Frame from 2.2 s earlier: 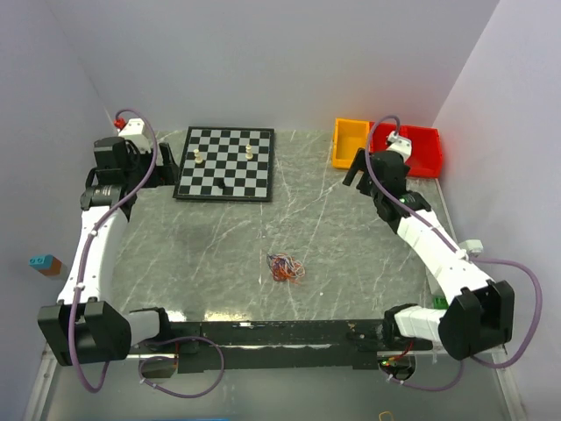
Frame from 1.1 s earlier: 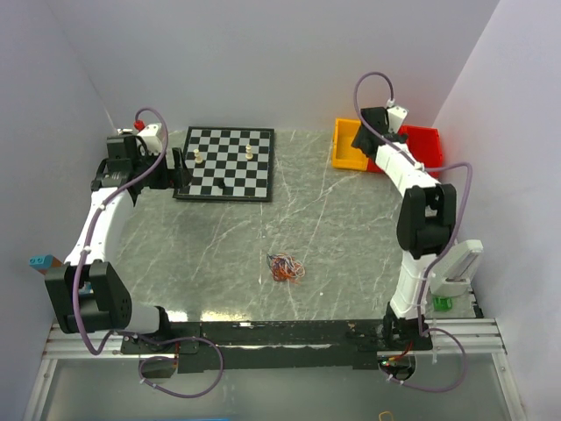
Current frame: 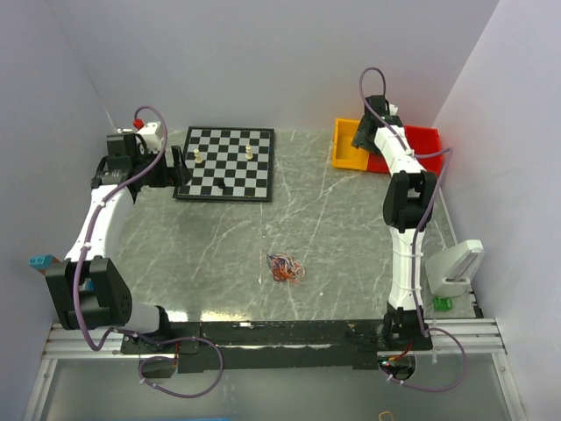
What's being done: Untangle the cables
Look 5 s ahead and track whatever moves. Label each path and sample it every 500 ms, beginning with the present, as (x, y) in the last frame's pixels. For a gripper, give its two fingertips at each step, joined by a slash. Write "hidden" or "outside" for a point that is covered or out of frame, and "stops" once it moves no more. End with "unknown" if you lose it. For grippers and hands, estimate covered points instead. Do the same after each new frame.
yellow and red bin tray: (387, 148) (388, 149) (387, 152) (364, 174) (340, 204) (323, 229) (304, 240) (294, 240) stops
black cable: (281, 267) (281, 267) (281, 267) (281, 267) (281, 267) (280, 272) (277, 283) stops
dark purple cable: (279, 266) (279, 266) (279, 266) (279, 266) (279, 266) (278, 271) (277, 283) stops
white cable: (288, 267) (288, 267) (288, 267) (288, 267) (288, 267) (286, 272) (281, 282) stops
orange cable: (285, 271) (285, 271) (285, 271) (285, 271) (285, 271) (284, 277) (282, 289) stops
robot's left gripper: (165, 176)/(192, 176) (163, 175)/(189, 175) (162, 175)/(188, 175) (157, 176)/(185, 177) (154, 188)/(182, 189) (152, 188)/(181, 190) (151, 188)/(181, 190) (151, 192)/(181, 195) (170, 201)/(196, 211) (212, 227)/(233, 242) (217, 224)/(237, 235)
robot's right gripper: (360, 148)/(376, 155) (362, 155)/(374, 159) (366, 158)/(370, 159) (336, 182)/(341, 183) (318, 220)/(324, 221) (300, 246)/(306, 246) (280, 261)/(287, 261) (268, 256)/(277, 255) (281, 269)/(299, 265) (300, 286)/(316, 283) (293, 293)/(307, 288)

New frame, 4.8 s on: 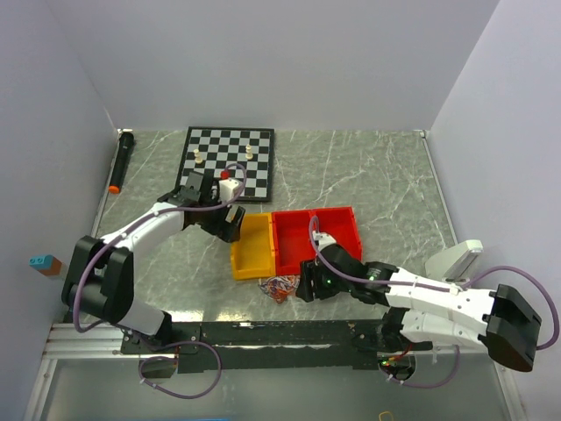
yellow and red bin tray: (296, 243) (288, 243) (280, 241) stops
black cable: (277, 286) (274, 286) (269, 284) (270, 284) (278, 285) (280, 285) (282, 287) (286, 294) (289, 298) stops
dark purple cable: (276, 286) (274, 286) (268, 284) (269, 284) (278, 285) (280, 285) (282, 287) (286, 295) (290, 299) stops
white cable: (280, 285) (277, 285) (273, 284) (273, 283) (282, 284) (284, 284) (286, 287) (291, 294) (294, 297) stops
orange cable: (281, 292) (279, 293) (275, 289) (275, 289) (282, 292) (283, 293) (284, 295) (291, 304) (294, 307) stops
robot's left gripper: (217, 226)/(238, 238) (214, 220)/(233, 230) (205, 214)/(226, 224) (196, 214)/(221, 225) (222, 218)/(241, 239) (257, 255)/(266, 283) (259, 256)/(267, 283) (262, 263)/(267, 287) (275, 277)/(274, 300) (279, 289)/(277, 294) (283, 285)/(281, 296)
robot's right gripper: (296, 293)/(311, 289) (283, 294)/(296, 288) (278, 288)/(290, 282) (280, 285)/(288, 281) (296, 294)/(297, 294) (297, 289)/(307, 285) (297, 295)/(297, 295) (306, 309)/(306, 309) stops

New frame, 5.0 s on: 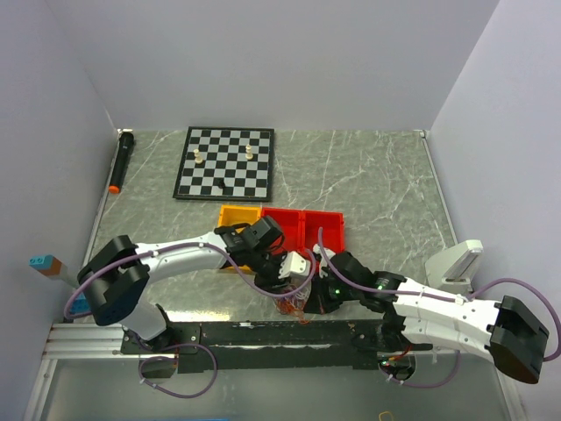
black cable: (289, 298) (287, 298) (268, 289) (246, 282) (229, 285) (227, 278) (228, 275) (225, 265) (224, 260) (222, 259) (219, 252)
dark purple cable: (290, 299) (288, 301) (273, 292) (260, 289) (254, 287) (258, 276) (262, 276) (259, 280) (255, 283) (251, 287) (254, 290)
white cable: (295, 298) (292, 298) (277, 288) (258, 285) (258, 284) (268, 271) (284, 274) (268, 281) (254, 286) (247, 291) (249, 296)
orange cable: (294, 308) (291, 309) (282, 302) (281, 297) (287, 285) (315, 265) (330, 263) (302, 284) (282, 294) (280, 301) (277, 300)
robot's left gripper: (283, 285)/(281, 296) (280, 295)/(280, 295) (262, 280)/(262, 280) (234, 274)/(234, 275) (202, 286)/(202, 286) (189, 286)/(189, 286) (184, 284)/(184, 284) (207, 240)/(207, 240) (214, 243)/(214, 244) stops
robot's right gripper: (304, 310)/(304, 310) (305, 309)/(305, 309) (309, 307)/(309, 307) (323, 305)/(323, 305) (332, 271)/(332, 271) (387, 235)/(387, 235) (421, 230)/(421, 230) (328, 275)/(328, 275) (286, 292)/(298, 283) (244, 286)/(254, 271) (227, 272)/(229, 270)

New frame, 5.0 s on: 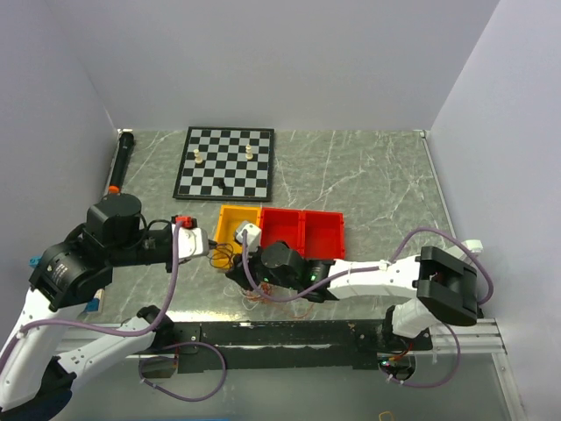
black cable: (221, 256) (204, 216) (198, 201) (187, 285) (183, 310) (183, 310) (183, 310) (185, 308) (226, 257) (239, 236) (239, 233)
dark purple cable: (252, 289) (267, 298) (267, 301) (271, 304) (273, 306) (281, 309) (285, 312) stops
white cable: (247, 295) (267, 306) (280, 311) (285, 315) stops
orange cable: (277, 299) (280, 306) (287, 300) (290, 303) stops
robot's left gripper: (217, 245)/(217, 246) (198, 203)/(198, 203) (197, 183)/(199, 185) (232, 209)/(236, 213) (205, 264)/(204, 283) (198, 288)/(186, 308) (193, 302)/(183, 312) (190, 304)/(190, 304) (229, 243)/(229, 243) (242, 225)/(242, 226) (248, 213)/(247, 245)
robot's right gripper: (226, 273)/(229, 270) (266, 289)/(266, 289) (282, 295)/(282, 295) (284, 296)/(284, 296) (286, 297)/(286, 297) (288, 298)/(290, 297) (291, 296)/(295, 293) (296, 293)/(299, 291) stops

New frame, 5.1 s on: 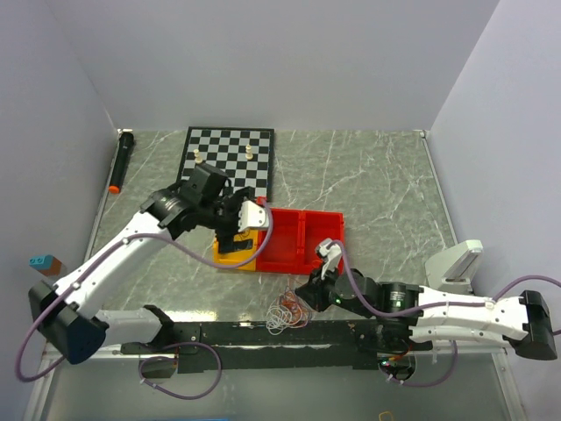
dark purple cable: (286, 312) (281, 303) (279, 301) (278, 299) (276, 286) (273, 271) (265, 235) (239, 192) (198, 162) (164, 154) (150, 157)
white cable: (283, 318) (283, 317) (283, 317) (282, 317) (278, 314) (272, 308) (280, 305) (279, 307) (275, 307) (265, 307) (263, 309)
orange cable: (292, 306) (300, 307) (300, 308) (299, 308) (298, 306) (302, 299) (310, 321) (322, 330) (320, 330) (313, 331) (312, 331)
robot's left gripper: (251, 215)/(249, 248) (272, 257)/(261, 289) (271, 280)/(269, 287) (265, 269)/(265, 269) (264, 256)/(264, 256) (271, 225)/(271, 225) (254, 143)/(254, 143) (194, 63)/(194, 63) outside outside outside
robot's right gripper: (296, 291)/(297, 290) (273, 277)/(274, 277) (263, 272)/(263, 272) (275, 283)/(292, 264) (274, 306)/(292, 288) (265, 302)/(275, 292) (271, 312)/(282, 302) (276, 316)/(286, 307) (273, 317)/(285, 308) (272, 317)/(282, 309) (268, 316)/(278, 309)

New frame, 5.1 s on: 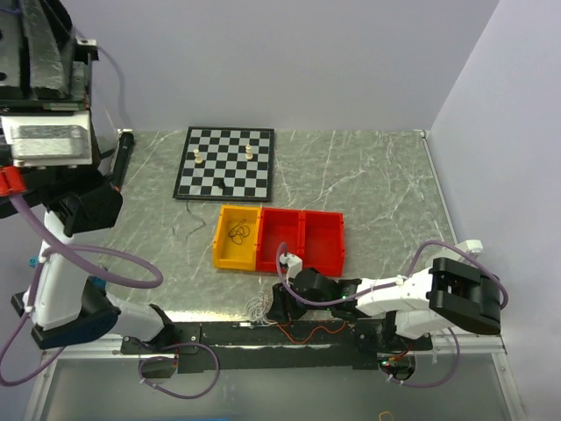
dark purple cable: (147, 158) (192, 154) (219, 173) (225, 161) (232, 171) (232, 177) (236, 202) (237, 219) (237, 227) (238, 230) (238, 234)
white cable: (262, 310) (273, 312) (276, 312) stops
robot's left gripper: outside (214, 50)/(214, 50) (227, 59)/(227, 59) (202, 21)/(202, 21) (215, 38)/(215, 38) (220, 56)/(220, 56) (222, 119)/(222, 119) (219, 168)/(219, 168) (216, 195)/(216, 195) (241, 185)/(241, 185) (245, 204)/(250, 220)
robot's right gripper: (268, 316)/(279, 309) (282, 317)/(292, 311) (286, 316)/(296, 310) stops

